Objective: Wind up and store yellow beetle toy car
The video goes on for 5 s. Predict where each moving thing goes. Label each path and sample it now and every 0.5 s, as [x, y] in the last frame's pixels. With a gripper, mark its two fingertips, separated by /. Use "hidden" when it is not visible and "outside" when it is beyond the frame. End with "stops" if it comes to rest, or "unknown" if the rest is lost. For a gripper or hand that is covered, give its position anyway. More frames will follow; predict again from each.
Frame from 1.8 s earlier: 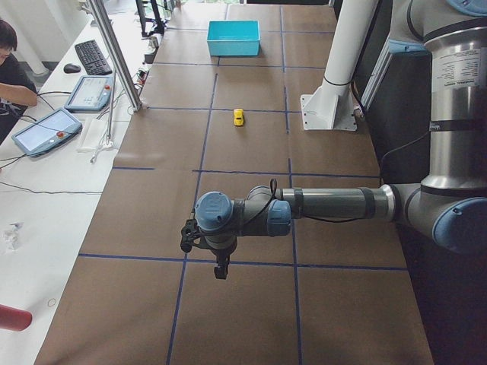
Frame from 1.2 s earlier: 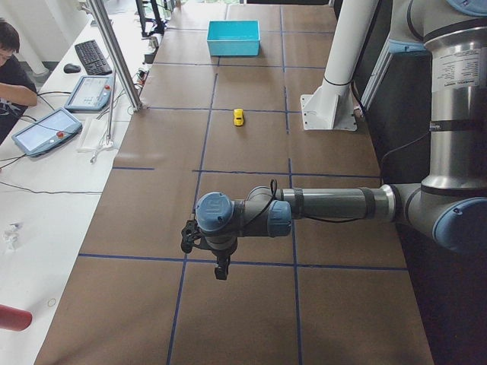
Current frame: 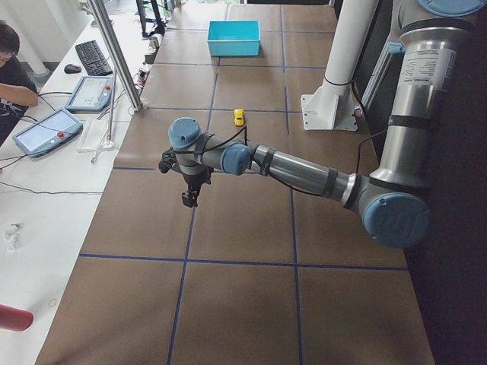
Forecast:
robot's left gripper: [196, 204]/[208, 184] [198, 161]/[213, 147] [205, 140]/[222, 132] [217, 116]/[234, 110] [232, 101]/[248, 96] [236, 100]/[253, 98] [232, 106]/[249, 106] [230, 109]/[247, 109] stops

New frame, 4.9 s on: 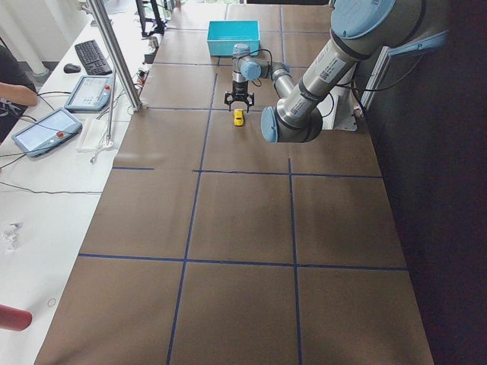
yellow beetle toy car: [239, 117] [239, 117] [239, 117] [238, 117] [240, 111] [242, 106] [243, 100] [243, 101] [242, 106] [241, 112] [240, 118]
robot's left gripper: [231, 111]/[247, 112] [232, 112]/[246, 113] [233, 112]/[245, 113] [234, 113]/[243, 114] [234, 107]/[243, 108] [238, 96]/[247, 97] [240, 94]/[249, 95] [241, 95]/[249, 96] [241, 99]/[249, 101] [238, 105]/[247, 106] [236, 112]/[245, 113]

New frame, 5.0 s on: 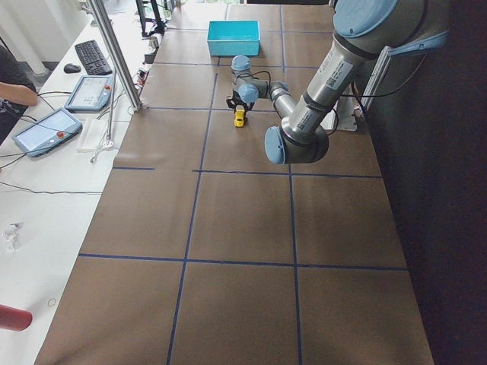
yellow beetle toy car: [240, 118] [242, 102] [244, 86] [246, 72] [248, 64] stops
robot's left gripper: [236, 113]/[245, 114] [233, 121]/[243, 122] [222, 129]/[239, 131] [210, 137]/[229, 137] [210, 153]/[230, 150] [200, 197]/[221, 186] [210, 237]/[226, 215] [217, 238]/[225, 211] [215, 250]/[221, 223] [221, 264]/[226, 236] [223, 266]/[227, 238]
robot's right gripper: outside outside outside outside outside outside outside [249, 1]/outside [252, 5]/outside [253, 15]/[239, 12] [254, 32]/[239, 32]

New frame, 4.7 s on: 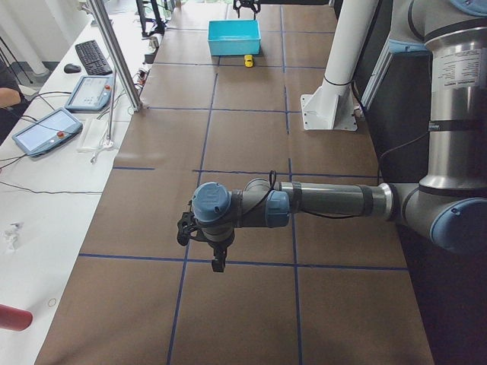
yellow beetle toy car: [248, 61] [248, 61] [248, 61] [248, 61] [248, 61] [248, 59] [249, 56] [249, 53] [247, 44] [244, 34] [242, 24]
robot's right gripper: [254, 21]/[239, 20] [254, 38]/[240, 38] [255, 50]/[241, 51] [258, 56]/[243, 57] [258, 58]/[244, 59] [257, 61]/[243, 62] [253, 62]/[245, 63] [253, 56]/[246, 56] [251, 40]/[243, 41] [245, 25]/[237, 25] [246, 26]/[239, 26]

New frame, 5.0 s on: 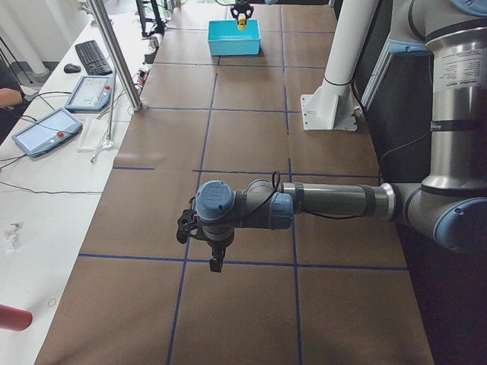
yellow beetle toy car: [242, 24] [238, 29] [235, 35] hidden hidden hidden hidden hidden hidden hidden hidden
robot's left gripper: [220, 266]/[225, 237] [219, 266]/[225, 238] [214, 267]/[220, 239] [212, 261]/[219, 234] stops
robot's right gripper: [246, 27]/[239, 27] [241, 36]/[235, 36] [238, 44]/[232, 44] [240, 45]/[230, 45] [238, 33]/[225, 33] [237, 7]/[224, 4] outside outside outside outside outside

